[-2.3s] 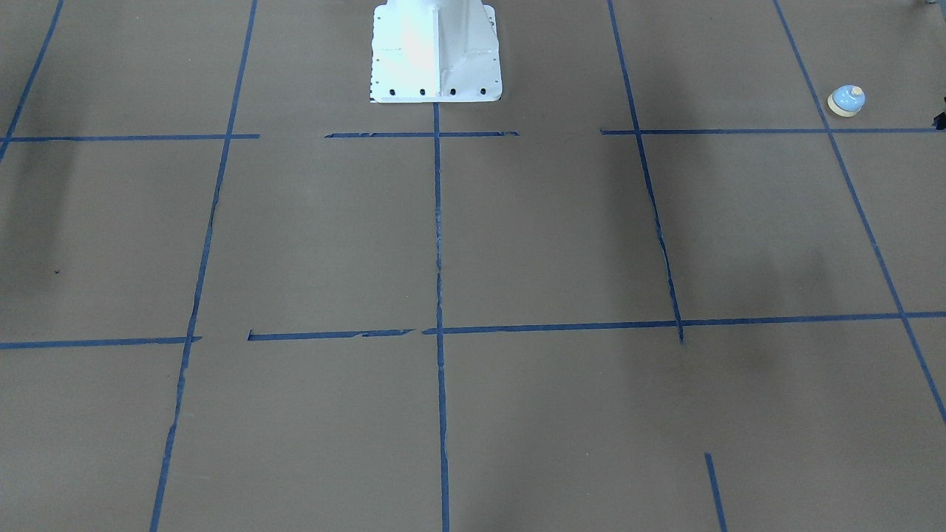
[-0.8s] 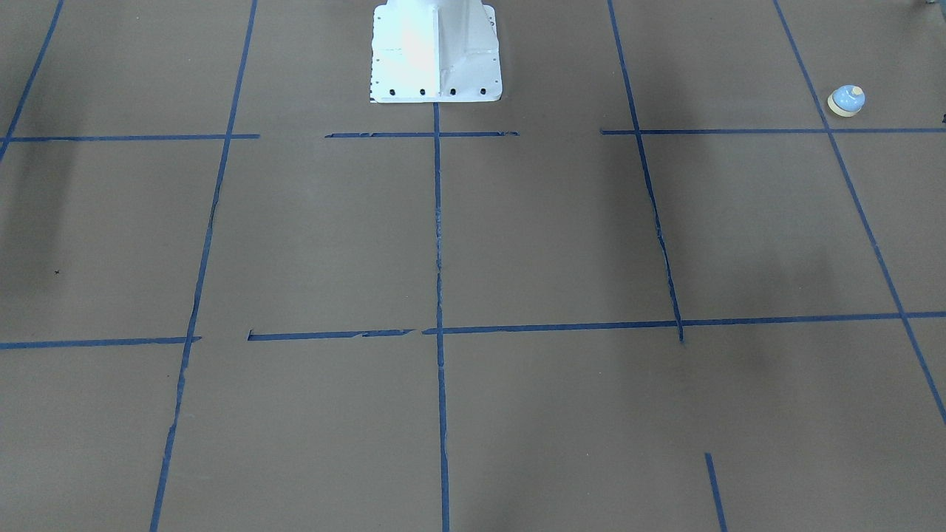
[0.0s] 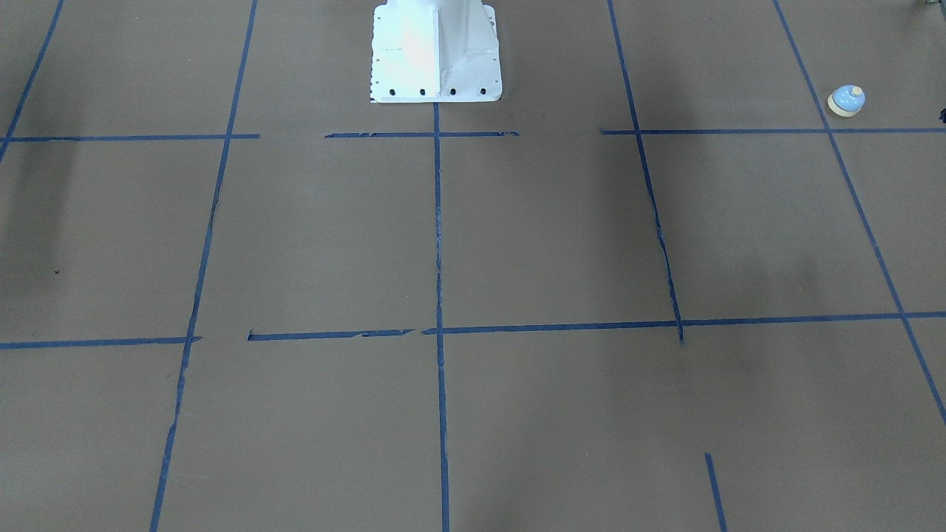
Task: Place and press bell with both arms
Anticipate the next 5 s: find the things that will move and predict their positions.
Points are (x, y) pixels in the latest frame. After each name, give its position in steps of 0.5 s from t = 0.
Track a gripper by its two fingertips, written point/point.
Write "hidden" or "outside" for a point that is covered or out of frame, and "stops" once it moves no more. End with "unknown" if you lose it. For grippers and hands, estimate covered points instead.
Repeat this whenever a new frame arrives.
light blue bell: (846, 100) (846, 100) (846, 100) (846, 100) (846, 100) (846, 100) (846, 100) (846, 100) (842, 102) (815, 112) (788, 121)
robot's left gripper: outside/(945, 120) outside/(927, 117) (931, 126)/(883, 122) (896, 124)/(854, 120) (892, 106)/(854, 103) (877, 98)/(840, 95) (865, 96)/(828, 94) (863, 98)/(826, 95) (862, 102)/(828, 99) (854, 105)/(828, 102) (813, 114)/(789, 109)

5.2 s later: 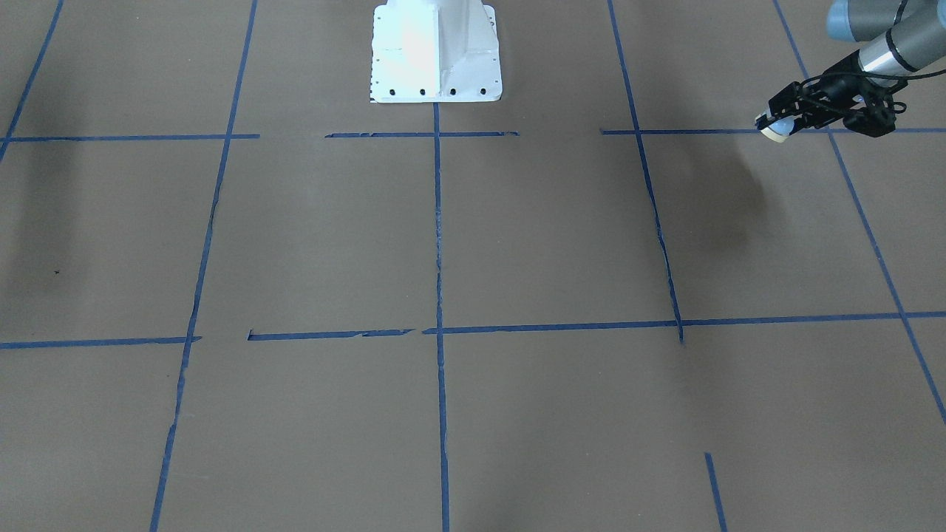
light blue bell: (776, 126) (703, 177) (629, 219) (552, 241) (475, 263) (435, 275) stops
robot's left gripper: (783, 130)/(760, 123) (714, 181)/(690, 174) (618, 229)/(588, 227) (515, 268)/(480, 270) (461, 265)/(425, 270) (453, 268)/(418, 273) (453, 272)/(418, 277) (463, 275)/(413, 283) (490, 294)/(433, 303) (601, 271)/(547, 278) (676, 249)/(626, 254)
robot's right gripper: outside outside outside outside outside outside outside outside (47, 203)/outside (229, 221)/(175, 233) (380, 212)/(331, 212)

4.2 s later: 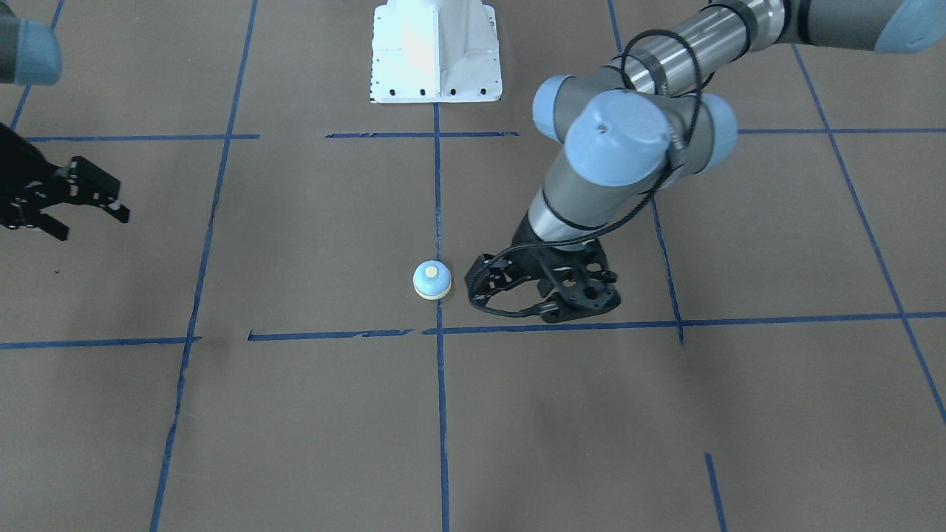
robot's left gripper: (536, 290)/(479, 299) (641, 258)/(589, 263) (698, 242)/(648, 246) (709, 236)/(659, 239) (709, 235)/(659, 238) (709, 231)/(659, 233) (712, 222)/(663, 224) (711, 221)/(661, 222) (717, 225)/(668, 227) (799, 228)/(747, 225) (925, 203)/(867, 193)
robot's right gripper: (125, 218)/(68, 234) (314, 215)/(261, 223) (411, 226)/(379, 222) (435, 253)/(435, 253) (438, 268)/(438, 268) (434, 269)/(434, 269) (431, 268)/(431, 268) (426, 268)/(426, 268) (325, 260)/(325, 260) (122, 261)/(116, 261) outside

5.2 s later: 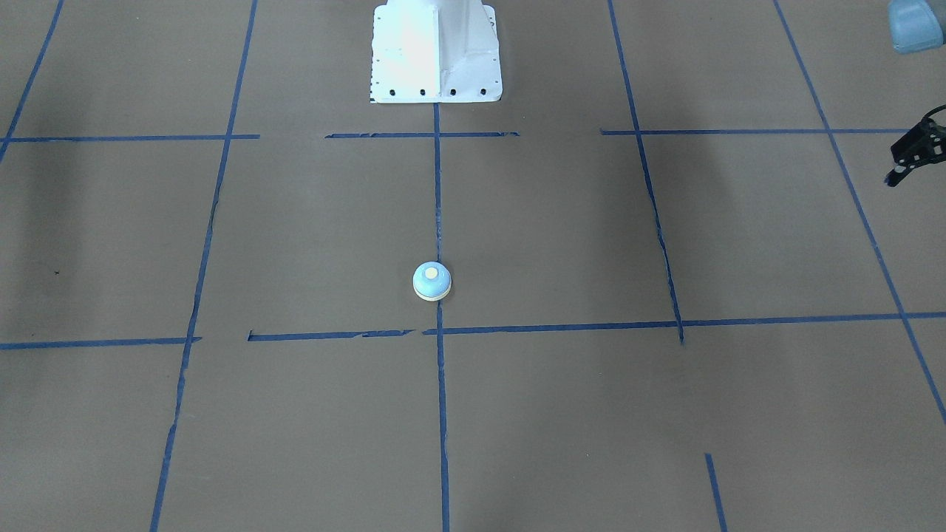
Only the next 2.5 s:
robot's left gripper: outside/(906, 175) outside/(934, 149) outside/(929, 149) outside/(927, 149) outside/(927, 145) outside/(926, 140)

